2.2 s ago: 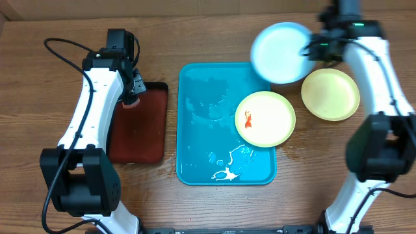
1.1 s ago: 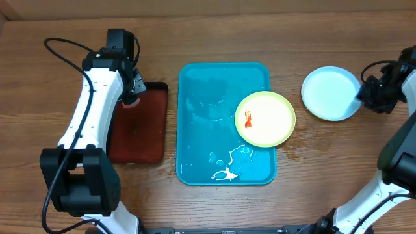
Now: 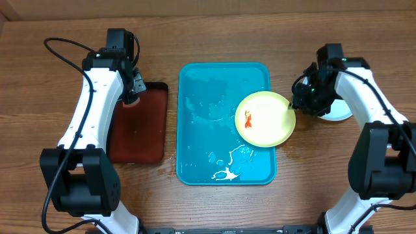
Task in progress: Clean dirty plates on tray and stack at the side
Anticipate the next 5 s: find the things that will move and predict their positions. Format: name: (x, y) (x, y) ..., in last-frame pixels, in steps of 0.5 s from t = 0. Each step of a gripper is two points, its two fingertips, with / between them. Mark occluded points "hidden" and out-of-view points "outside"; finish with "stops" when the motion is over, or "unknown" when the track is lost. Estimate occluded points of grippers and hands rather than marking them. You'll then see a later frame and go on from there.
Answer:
yellow plate: (265, 119) (260, 108) (255, 98) (226, 96) (223, 100) (223, 100) (222, 100) (221, 99) (220, 99) (221, 97) (229, 86)
green and pink sponge: (131, 99) (132, 99) (133, 98) (162, 80) (210, 60) (216, 76) (210, 92) (207, 99) (206, 100) (199, 101) (165, 107)
robot's left gripper: (127, 94)/(127, 94) (127, 94)/(127, 94) (129, 93)/(129, 93) (158, 78)/(159, 78) (209, 68)/(209, 68) (215, 94)/(215, 94) (195, 96)/(195, 96) (218, 88)/(218, 88) (213, 93)/(213, 93) (194, 90)/(194, 90) (149, 88)/(149, 88)
robot's right gripper: (290, 110)/(303, 114) (285, 121)/(295, 123) (281, 105)/(281, 105) (251, 105)/(251, 105) (249, 102)/(251, 103) (250, 103)/(250, 103) (248, 104)/(248, 104) (249, 104)/(249, 104) (249, 105)/(249, 105) (246, 104)/(246, 104) (258, 79)/(258, 79)

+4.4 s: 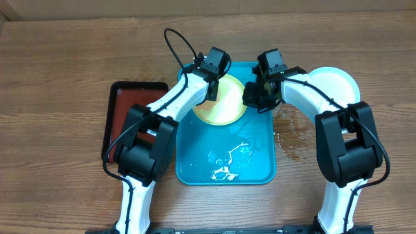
yellow plate: (219, 99) (228, 88) (235, 77) (237, 70) (236, 65) (245, 64) (255, 64) (321, 65) (336, 81) (333, 90) (332, 93)
green and pink sponge: (205, 100) (171, 106) (143, 113) (137, 119) stops
robot's left gripper: (195, 90)/(196, 90) (160, 83)/(161, 83) (139, 113)/(140, 113) (129, 116)/(134, 114) (121, 108)/(135, 102) (114, 104)/(143, 91) stops
robot's right gripper: (247, 105)/(247, 105) (254, 86)/(255, 86) (261, 69)/(261, 69) (245, 60)/(245, 60) (241, 50)/(241, 50) (232, 54)/(232, 54) (274, 63)/(274, 63) (356, 78)/(356, 78) (362, 101)/(362, 101) (343, 97)/(366, 118) (318, 72)/(348, 88)

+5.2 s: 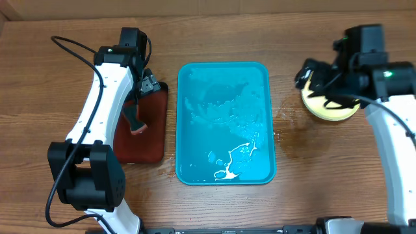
robot's right gripper: (295, 81)/(329, 93) (253, 104)/(288, 107) (259, 111)/(295, 114) (281, 95)/(319, 96) (297, 119)/(329, 119) (293, 132)/(324, 128) (289, 137)/(320, 131) (290, 136)/(321, 130) (293, 135)/(325, 130) stops

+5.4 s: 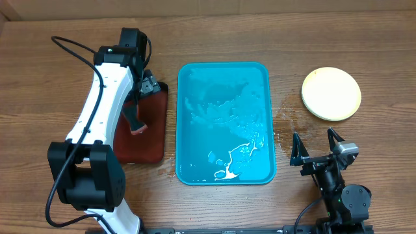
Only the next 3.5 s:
robot's left gripper: (116, 106)/(146, 92) (111, 87)/(144, 76) (108, 105)/(145, 101) (100, 127)/(138, 124) (105, 135)/(142, 132) (115, 139)/(150, 138) stops

